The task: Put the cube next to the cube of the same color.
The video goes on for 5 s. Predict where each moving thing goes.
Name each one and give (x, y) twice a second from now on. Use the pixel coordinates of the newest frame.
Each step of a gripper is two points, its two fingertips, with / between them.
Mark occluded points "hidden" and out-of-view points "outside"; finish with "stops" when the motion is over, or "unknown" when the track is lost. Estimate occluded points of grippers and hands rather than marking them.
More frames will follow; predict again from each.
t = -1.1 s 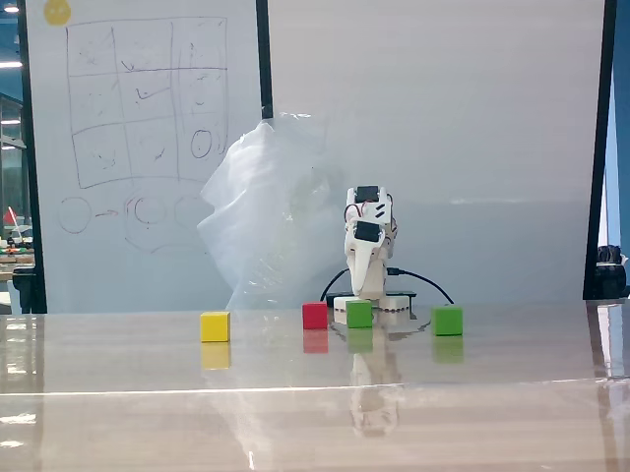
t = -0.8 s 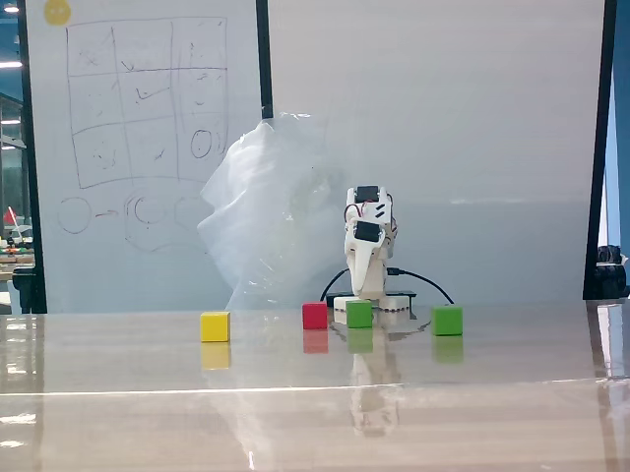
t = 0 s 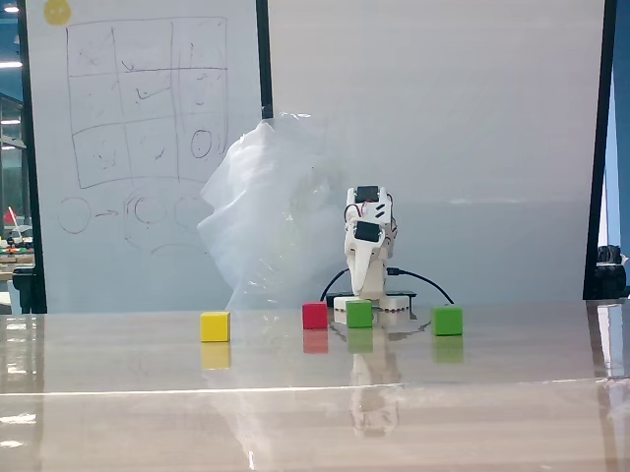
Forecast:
green cube: (359, 314) (359, 314) (359, 314) (359, 314) (359, 314) (359, 314) (357, 314) (362, 292) (373, 233) (392, 252) (410, 276)
robot gripper: (356, 294)/(358, 292) (357, 294)/(359, 292) (351, 282)/(352, 281) (350, 287)/(352, 287) (350, 295)/(353, 297) (349, 307)/(352, 308) (347, 322)/(351, 319) (352, 302)/(355, 299) (361, 240)/(363, 239) (380, 260)/(380, 259) (399, 287)/(397, 284)

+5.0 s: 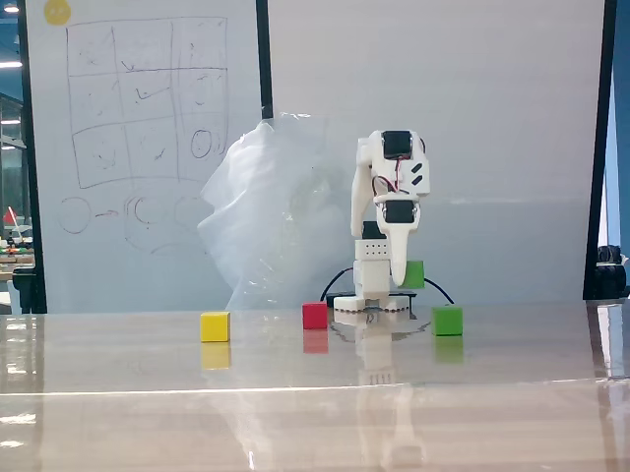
green cube: (411, 274) (411, 292) (411, 308) (411, 320) stops
robot gripper: (399, 285)/(397, 282) (400, 302)/(398, 300) (400, 320)/(398, 316) (407, 325)/(402, 324) (409, 301)/(403, 302) (386, 228)/(386, 240) (368, 212)/(371, 226) (362, 249)/(364, 256) (356, 287)/(358, 286) (354, 294)/(356, 292) (354, 294)/(356, 292)

